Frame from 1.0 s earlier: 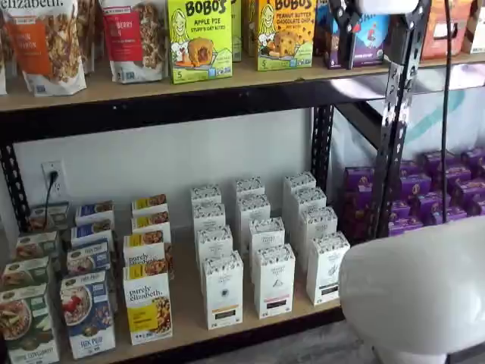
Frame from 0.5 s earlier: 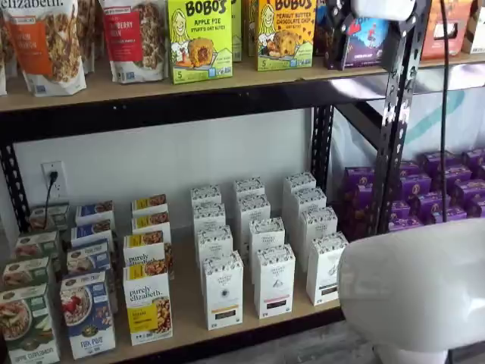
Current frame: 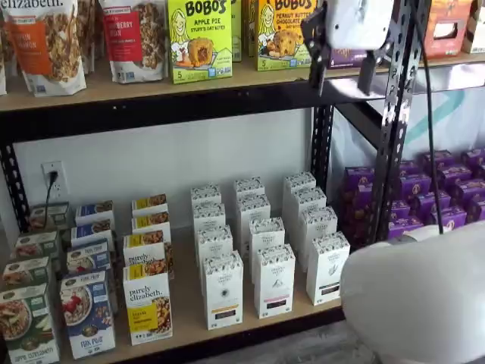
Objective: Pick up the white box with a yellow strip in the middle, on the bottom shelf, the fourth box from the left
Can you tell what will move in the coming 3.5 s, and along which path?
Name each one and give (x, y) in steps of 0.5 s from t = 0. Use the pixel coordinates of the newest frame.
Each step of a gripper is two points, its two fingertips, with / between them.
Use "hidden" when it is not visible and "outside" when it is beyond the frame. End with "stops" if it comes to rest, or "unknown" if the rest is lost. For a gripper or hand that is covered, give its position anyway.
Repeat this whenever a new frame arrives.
gripper: (316, 89)/(361, 89) (289, 122)/(331, 119) (263, 156)/(303, 149) (241, 190)/(279, 184) (234, 210)/(269, 203) (223, 230)/(256, 222) (217, 241)/(249, 234) (216, 252)/(246, 245)

